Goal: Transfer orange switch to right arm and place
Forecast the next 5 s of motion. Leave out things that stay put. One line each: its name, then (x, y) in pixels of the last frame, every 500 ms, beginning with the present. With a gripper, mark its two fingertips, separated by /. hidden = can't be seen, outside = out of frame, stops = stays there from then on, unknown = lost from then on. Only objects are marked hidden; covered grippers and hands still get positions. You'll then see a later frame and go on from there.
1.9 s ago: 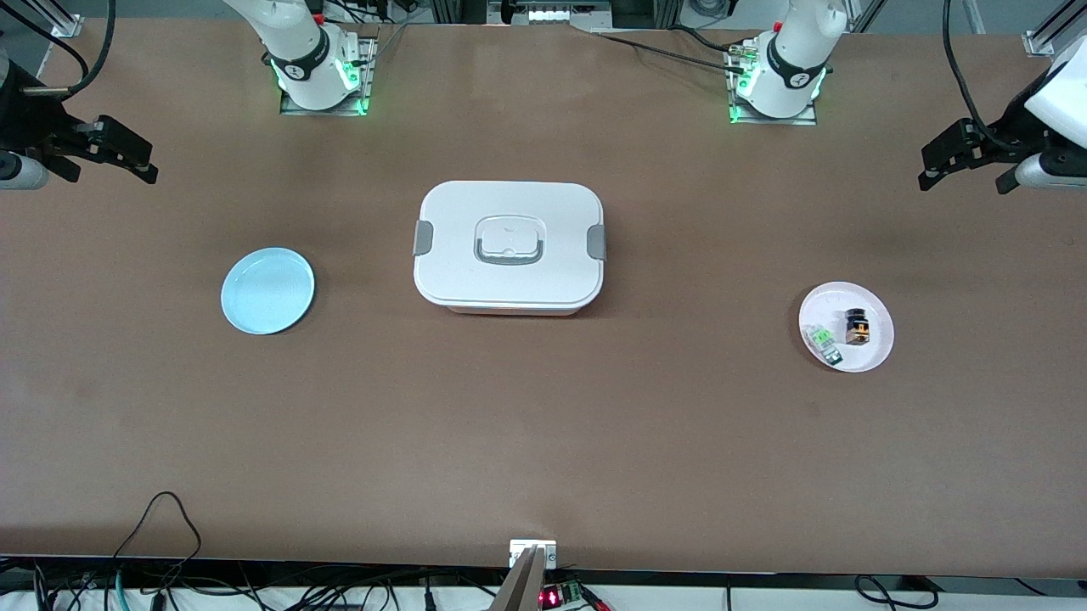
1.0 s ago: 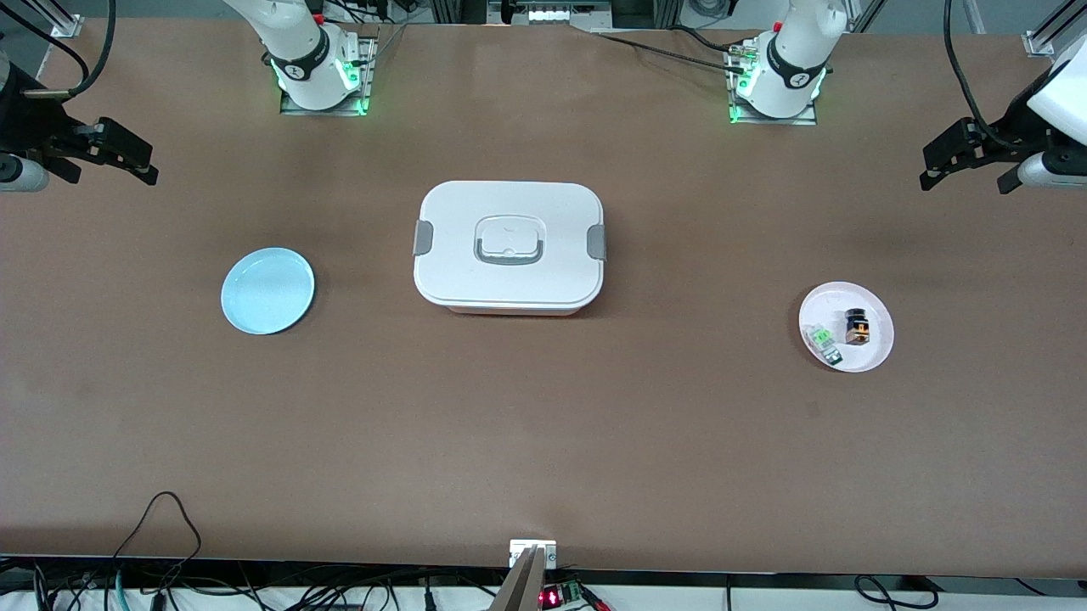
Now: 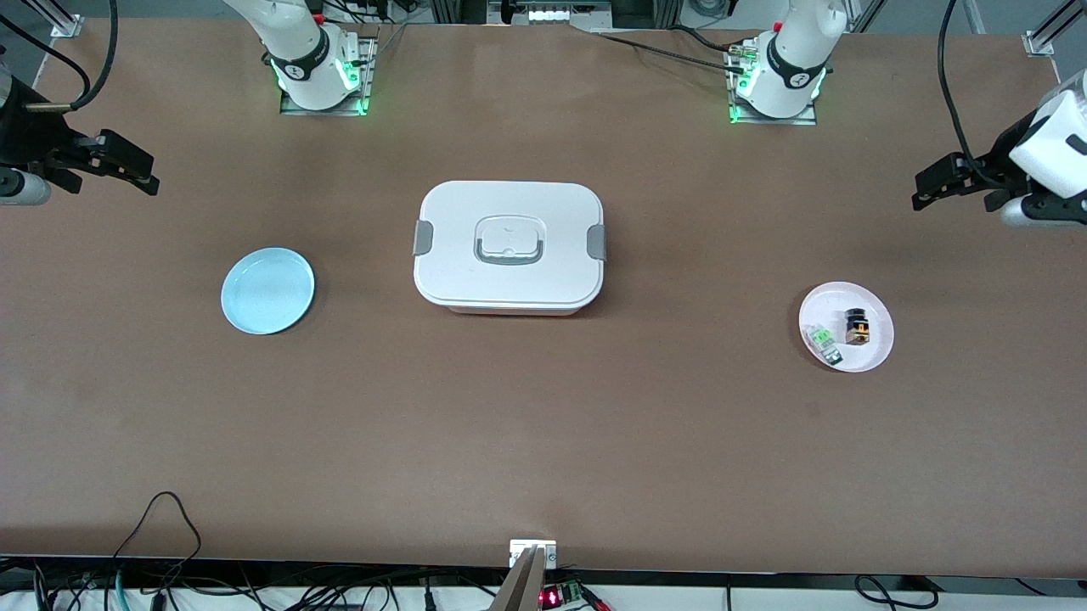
orange and black switch: (858, 326) (858, 326) (858, 326) (858, 326) (858, 326) (858, 326) (858, 326) (858, 329) (844, 326) (735, 312) (673, 288)
robot's left gripper: (916, 204)/(982, 206) (908, 235)/(966, 259) (883, 265)/(909, 310) (874, 281)/(877, 326) (868, 293)/(869, 336) (861, 301)/(861, 343) (857, 303)/(858, 345) (855, 312)/(857, 344) (845, 314)/(852, 348) (727, 294)/(734, 332) (668, 267)/(675, 312)

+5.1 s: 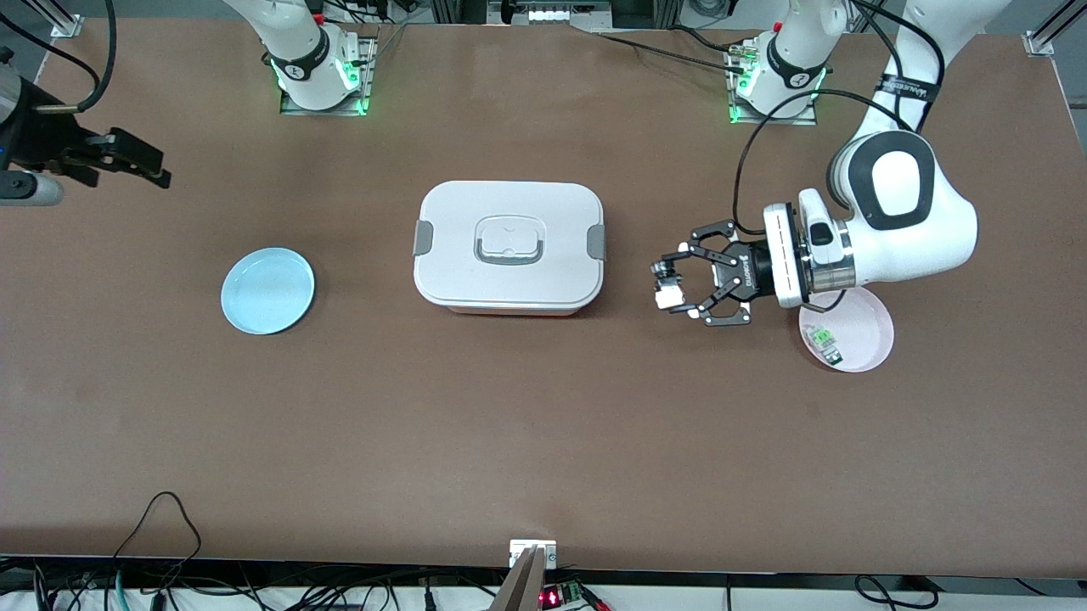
orange and black switch: (668, 285) (594, 240) (543, 212) (503, 198) (496, 194) stops
robot's left gripper: (661, 263)/(669, 309) (588, 213)/(591, 265) (536, 186)/(540, 240) (491, 169)/(499, 223) (483, 166)/(493, 219) (483, 166)/(493, 220) (483, 166)/(493, 220) (483, 167)/(494, 221) (483, 166)/(494, 220) (487, 153)/(502, 225) (535, 191)/(557, 263)
robot's right gripper: (99, 180)/(165, 182) (218, 168)/(261, 153) (301, 162)/(323, 146) (382, 186)/(395, 184) (436, 196)/(442, 205) (472, 190)/(479, 200) (488, 189)/(496, 199) (501, 189)/(506, 195) stops

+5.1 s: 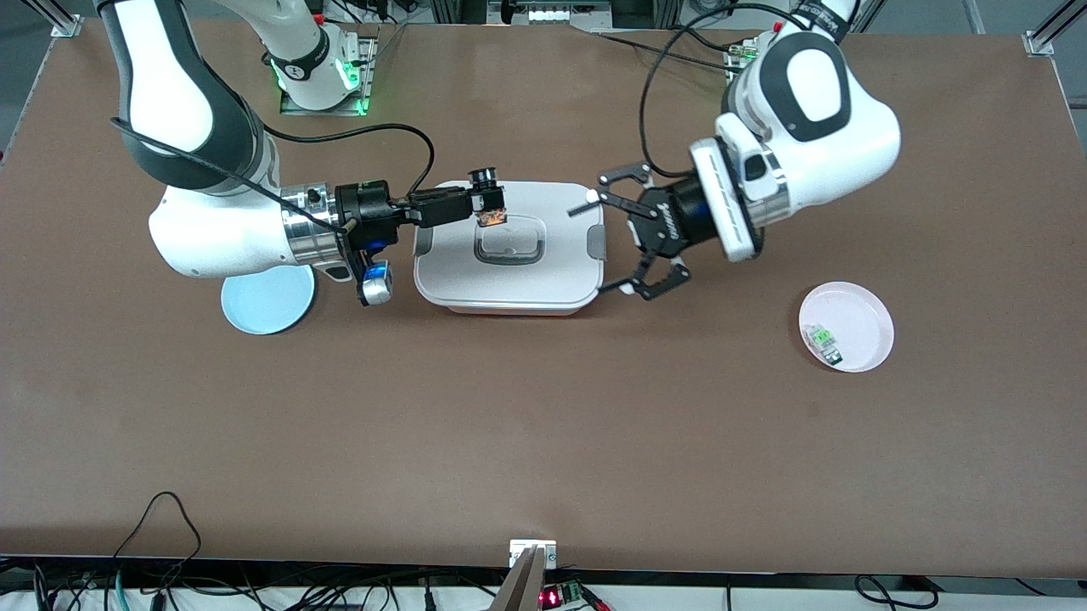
orange and black switch: (487, 197) (417, 227) (347, 257) (279, 283) (262, 295) (268, 296) (264, 295) (260, 294) (265, 294) stops
robot's left gripper: (570, 219)/(597, 289) (674, 280)/(712, 344) (838, 339)/(893, 389) (924, 289)/(985, 335) (950, 223)/(1021, 247) (947, 190)/(1020, 196) (946, 189)/(1022, 198) (928, 206)/(999, 210) (918, 223)/(986, 227) (932, 224)/(1001, 226) (933, 225)/(1002, 227)
robot's right gripper: (497, 195)/(502, 198) (447, 226)/(460, 224) (351, 266)/(368, 261) (253, 287)/(271, 283) (256, 300)/(274, 296) (263, 297)/(279, 295) (254, 292)/(270, 291) (254, 292)/(270, 294) (258, 294)/(274, 296) (259, 296)/(275, 295) (263, 303)/(276, 292)

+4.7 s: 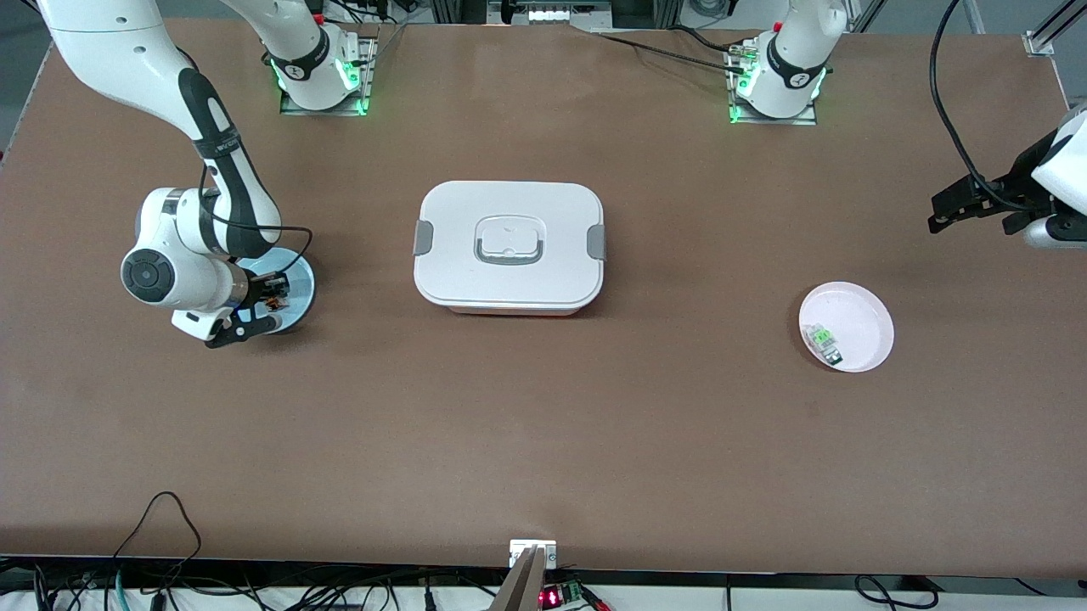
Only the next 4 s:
robot's right gripper: (263, 297)/(279, 292) (264, 306)/(274, 292) (271, 308)/(276, 292) (273, 307)/(279, 285) (258, 318)/(270, 274) (227, 307)/(253, 265) (194, 256)/(240, 222) (137, 198)/(198, 183) (111, 161)/(176, 164)

